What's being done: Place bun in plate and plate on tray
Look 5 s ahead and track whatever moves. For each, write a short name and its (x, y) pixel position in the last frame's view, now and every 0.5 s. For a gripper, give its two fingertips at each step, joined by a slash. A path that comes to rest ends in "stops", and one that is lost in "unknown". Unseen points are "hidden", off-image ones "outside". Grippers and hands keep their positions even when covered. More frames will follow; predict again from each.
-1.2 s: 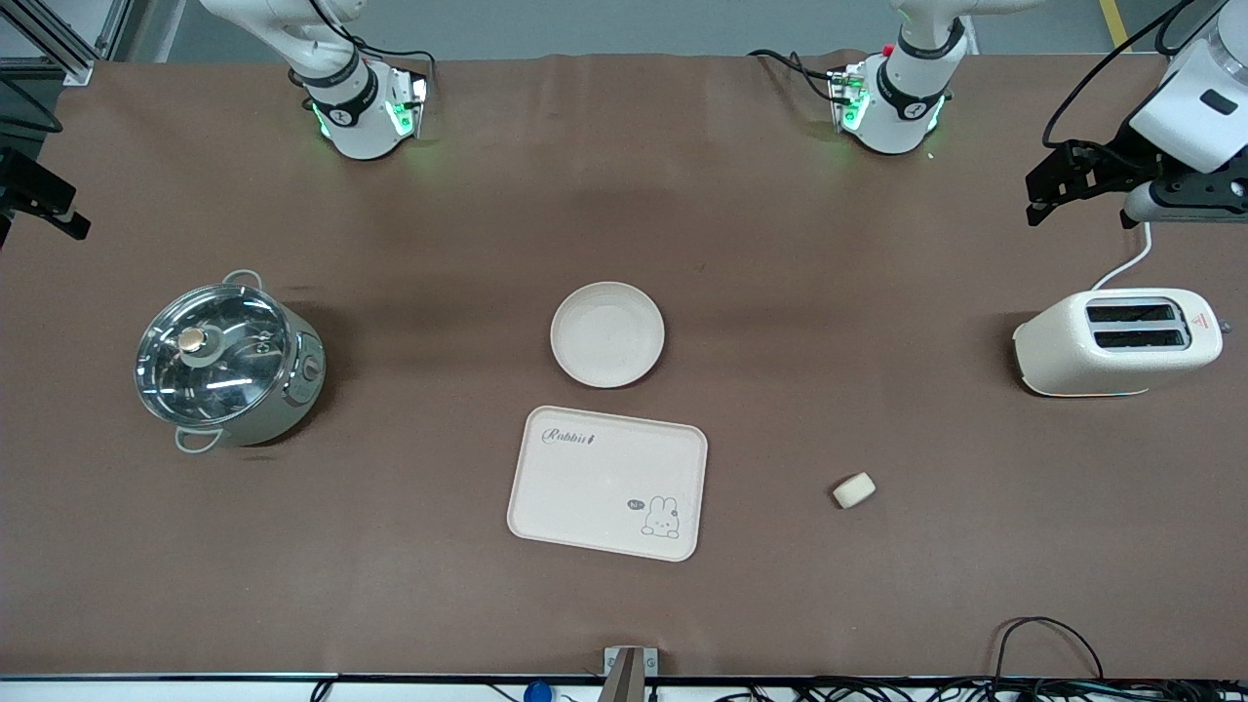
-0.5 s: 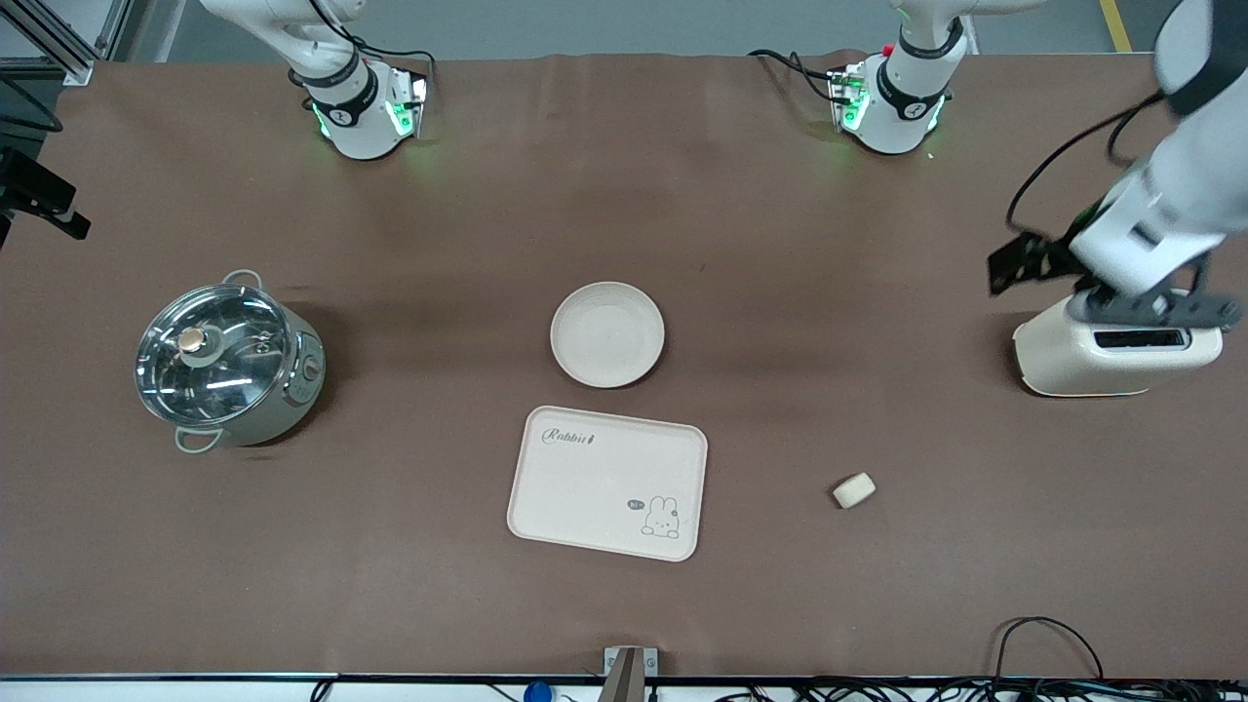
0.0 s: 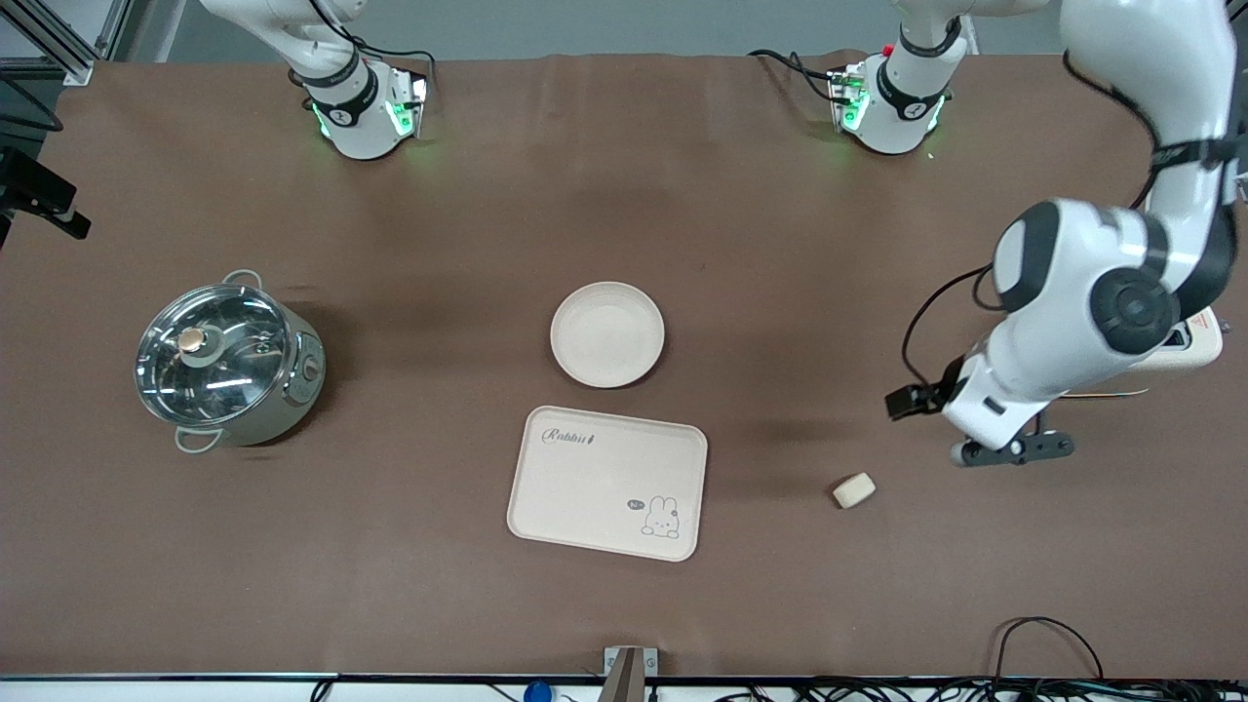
small white bun: (854, 489) (854, 489) (854, 489) (850, 494) (764, 442) (650, 370) (599, 339) stops
robot's left gripper: (895, 415)/(957, 408) (835, 477)/(883, 460) (835, 494)/(870, 478) (842, 495)/(856, 488) (718, 453)/(732, 445) (608, 364)/(624, 355) (585, 331)/(613, 315) (589, 349)/(633, 322) (717, 378)/(773, 349) (888, 333)/(960, 314) (990, 273)/(1074, 263)
robot's right gripper: outside/(84, 232) outside/(84, 231) outside/(84, 232) outside/(84, 232) outside/(84, 232) outside/(84, 232) (67, 233)/(152, 226) (151, 288)/(225, 279) (306, 329)/(359, 320) (475, 350)/(524, 347) (519, 343)/(560, 342)

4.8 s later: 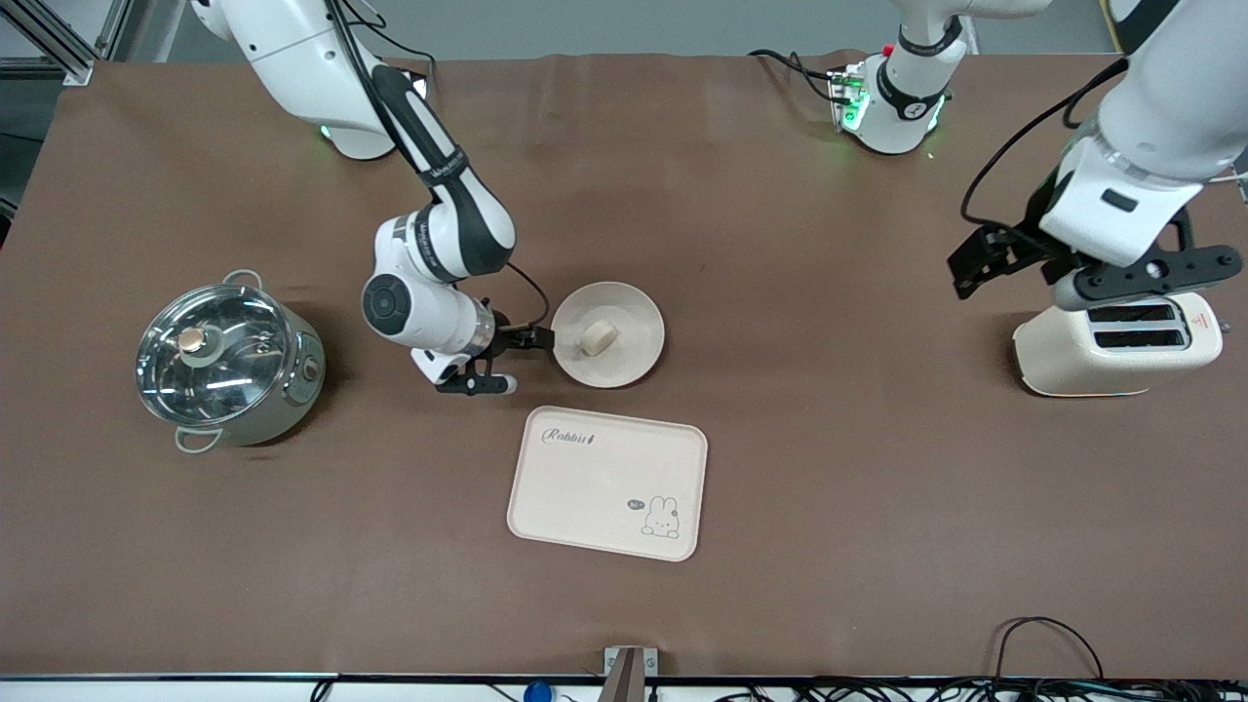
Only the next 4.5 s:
small white bun: (599, 339) (599, 339) (586, 355) (585, 398) (593, 445) (595, 464) stops
round cream plate: (606, 333) (606, 333) (596, 352) (596, 397) (603, 444) (605, 463) stops
robot's left gripper: (963, 291)/(1044, 277) (1048, 235)/(1138, 231) (1046, 200)/(1133, 197) (1035, 197)/(1121, 194) (1035, 198)/(1121, 195) (1035, 200)/(1122, 197) (1032, 203)/(1118, 200) (1035, 202)/(1122, 199) stops
robot's right gripper: (504, 346)/(549, 345) (544, 339)/(570, 338) (552, 338)/(555, 338) (543, 377)/(546, 377) (551, 434)/(554, 435) (546, 447)/(560, 450) (477, 471)/(518, 478) (299, 463)/(354, 460) (120, 369)/(187, 367) (67, 230)/(144, 225)

